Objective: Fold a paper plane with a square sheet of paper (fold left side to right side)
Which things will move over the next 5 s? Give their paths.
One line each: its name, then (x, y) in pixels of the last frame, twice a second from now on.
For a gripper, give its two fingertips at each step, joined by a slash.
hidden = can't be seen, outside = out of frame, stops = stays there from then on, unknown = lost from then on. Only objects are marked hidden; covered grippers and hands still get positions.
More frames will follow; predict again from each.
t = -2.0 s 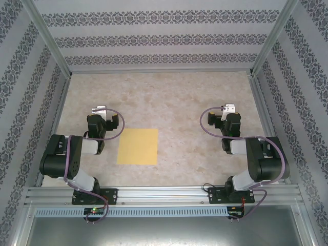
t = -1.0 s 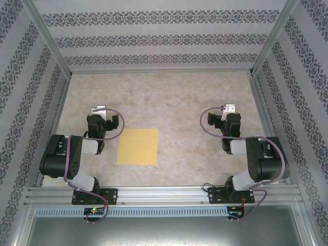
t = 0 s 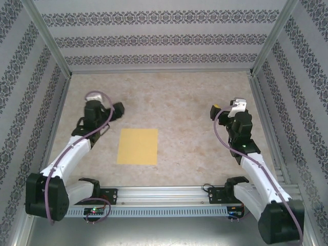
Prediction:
yellow square paper: (138, 146) (138, 146) (143, 140) (154, 130) (157, 127) (158, 127) (158, 126) (157, 126) (156, 126) (166, 108) (157, 111)
robot's left gripper: (103, 110)/(120, 105) (131, 142)/(141, 142) (140, 139)/(150, 140) (155, 125)/(165, 126) (143, 125)/(152, 125) (142, 137)/(149, 136) (143, 136)/(150, 135) (143, 136)/(150, 134) (135, 127)/(145, 124) (127, 108)/(138, 107) (138, 101)/(142, 105)
robot's right gripper: (216, 105)/(235, 107) (204, 119)/(223, 119) (206, 118)/(225, 119) (204, 119)/(223, 119) (178, 115)/(196, 114) (163, 116)/(179, 115) (160, 118)/(176, 118) (158, 122)/(168, 122) (158, 124)/(162, 124) (162, 109)/(164, 108) (160, 112)/(161, 110)

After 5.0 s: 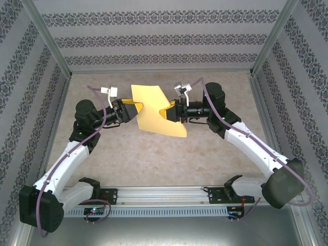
yellow square paper: (157, 111) (158, 110) (159, 132) (158, 133) (159, 133) (161, 133) (162, 133) stops
robot's left gripper: (137, 101)/(142, 105) (141, 104)/(141, 104) (144, 126)/(144, 126) (144, 126)/(145, 125) (148, 125)/(153, 123) (157, 125)/(160, 123) (159, 124)/(159, 124) (158, 124)/(159, 124) (150, 124)/(156, 123) (154, 133)/(160, 131) (155, 133)/(160, 132)
robot's right gripper: (160, 112)/(161, 110) (165, 108)/(171, 103) (178, 115)/(184, 115) (170, 130)/(170, 130) (169, 132)/(170, 132) (167, 129)/(170, 129) (160, 124)/(164, 126) (160, 127)/(160, 127) (167, 129)/(167, 129) (171, 131)/(171, 131) (176, 123)/(182, 125)

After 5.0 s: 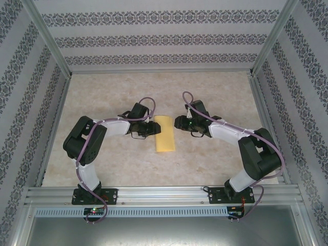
robot's right gripper: (176, 124)/(182, 125) (182, 132)/(188, 133) (182, 132)/(188, 133) (182, 133)/(188, 134) (182, 133)/(188, 134) (182, 132)/(188, 133) (182, 132)/(188, 133) (180, 130)/(185, 131) stops

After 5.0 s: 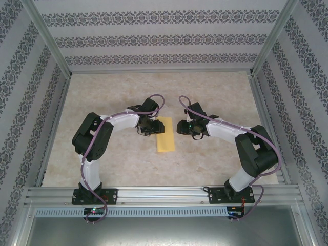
robot's left gripper: (155, 134)/(163, 133) (155, 134)/(163, 133) (155, 134)/(163, 133) (155, 134)/(163, 133) (155, 134)/(163, 133) (155, 134)/(163, 133) (155, 134)/(164, 132) (162, 130)/(164, 129) (162, 133)/(164, 133) (158, 135)/(160, 135) (155, 133)/(156, 133)
robot's right gripper: (179, 130)/(184, 130) (178, 130)/(184, 131) (174, 133)/(174, 133) (173, 132)/(173, 132) (173, 132)/(173, 132) (172, 135)/(173, 135) stops

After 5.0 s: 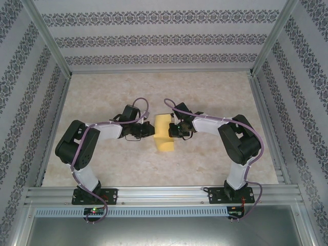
robot's left gripper: (155, 133)/(156, 133) (161, 137)/(161, 136) (159, 142)/(160, 142) (158, 143)/(159, 143) (161, 136)/(162, 136) (160, 138)/(160, 138) (160, 138)/(161, 138) (160, 138)/(161, 138) (161, 134)/(162, 134) (156, 130)/(157, 130) (155, 119)/(156, 119)

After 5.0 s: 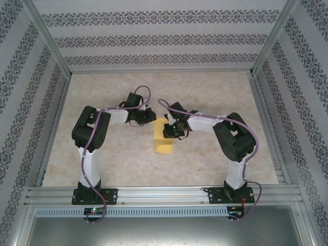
robot's left gripper: (155, 119)/(156, 119) (151, 113)/(153, 113) (158, 129)/(159, 129) (159, 132)/(160, 132) (159, 132)/(160, 132) (159, 132)/(161, 132) (160, 137)/(161, 137) (161, 143)/(162, 143) (162, 151)/(163, 151) (163, 158)/(164, 158) (153, 136)/(154, 136)
robot's right gripper: (166, 137)/(166, 137) (166, 137)/(166, 137) (166, 137)/(166, 137) (166, 136)/(166, 136) (167, 125)/(167, 125) (166, 127)/(166, 127) (165, 127)/(166, 127) (165, 127)/(166, 127) (165, 128)/(165, 128) (165, 128)/(165, 128) (169, 131)/(169, 131)

